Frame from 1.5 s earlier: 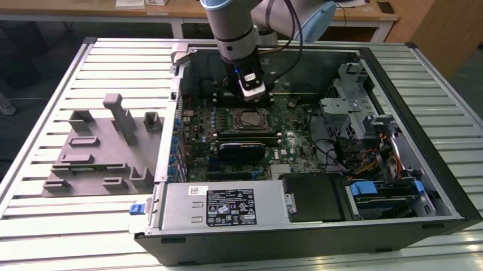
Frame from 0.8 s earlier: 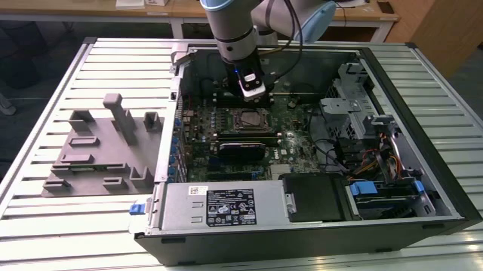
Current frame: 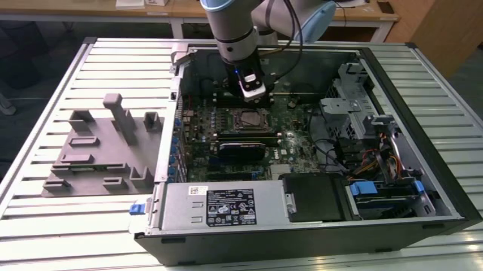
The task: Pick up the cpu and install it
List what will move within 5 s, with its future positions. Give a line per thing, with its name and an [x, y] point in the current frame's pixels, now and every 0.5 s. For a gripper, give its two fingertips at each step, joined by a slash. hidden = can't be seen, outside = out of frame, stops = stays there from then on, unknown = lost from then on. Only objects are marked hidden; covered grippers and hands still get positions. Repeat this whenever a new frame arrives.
gripper: [254, 107]/[254, 107] [255, 108]/[255, 108] [255, 107]/[255, 107] [255, 107]/[255, 107] [255, 105]/[255, 105] [255, 105]/[255, 105] [255, 103]/[255, 103] stops

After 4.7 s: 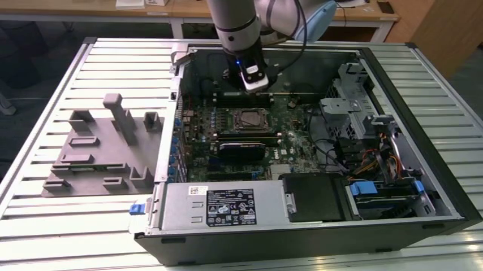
gripper: [256, 99]/[256, 99] [256, 101]/[256, 101] [257, 102]/[256, 102] [257, 102]/[256, 102] [257, 103]/[256, 103] [256, 104]/[256, 104] [254, 106]/[253, 106] [252, 108]/[252, 108] [252, 110]/[252, 110] [251, 113]/[251, 113] [249, 115]/[249, 115]

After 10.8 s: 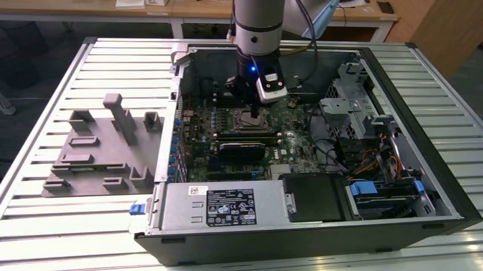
gripper: [255, 115]/[255, 115] [255, 117]/[255, 117] [255, 120]/[255, 120] [254, 121]/[254, 121] [252, 123]/[252, 123] [250, 124]/[249, 124] [246, 125]/[246, 125] stops

